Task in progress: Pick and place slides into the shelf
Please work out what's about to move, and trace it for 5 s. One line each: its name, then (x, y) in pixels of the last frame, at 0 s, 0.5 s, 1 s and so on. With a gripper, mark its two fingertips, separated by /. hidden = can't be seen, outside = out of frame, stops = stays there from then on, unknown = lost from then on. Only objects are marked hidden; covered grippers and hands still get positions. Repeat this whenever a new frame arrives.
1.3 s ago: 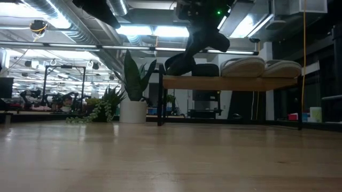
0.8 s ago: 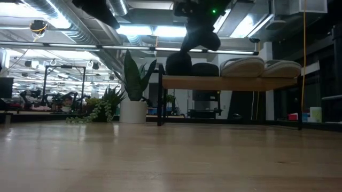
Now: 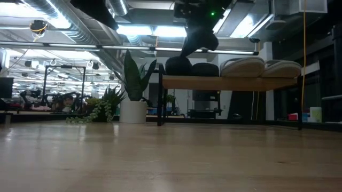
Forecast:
robot's left gripper: (116, 30)/(116, 30) (116, 30)/(116, 30) (116, 29)/(116, 29) (116, 30)/(116, 30) (114, 36)/(114, 36) (99, 17)/(99, 17) (93, 42)/(93, 42) (92, 50)/(92, 50) (95, 53)/(95, 53) stops
robot's right gripper: (181, 55)/(181, 55) (181, 55)/(181, 54) (180, 41)/(180, 38) (192, 30)/(193, 30) (194, 37)/(194, 37) (210, 8)/(210, 8) (218, 21)/(218, 21) (238, 23)/(238, 23) (242, 37)/(242, 37) stops

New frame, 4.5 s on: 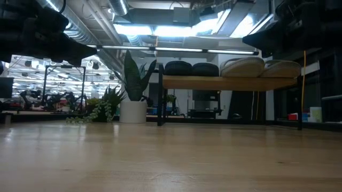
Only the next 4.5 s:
robot's right gripper: (243, 36)/(242, 37) (243, 34)/(243, 35) (269, 28)/(268, 28) (276, 27)/(275, 27) (282, 26)/(281, 26) stops

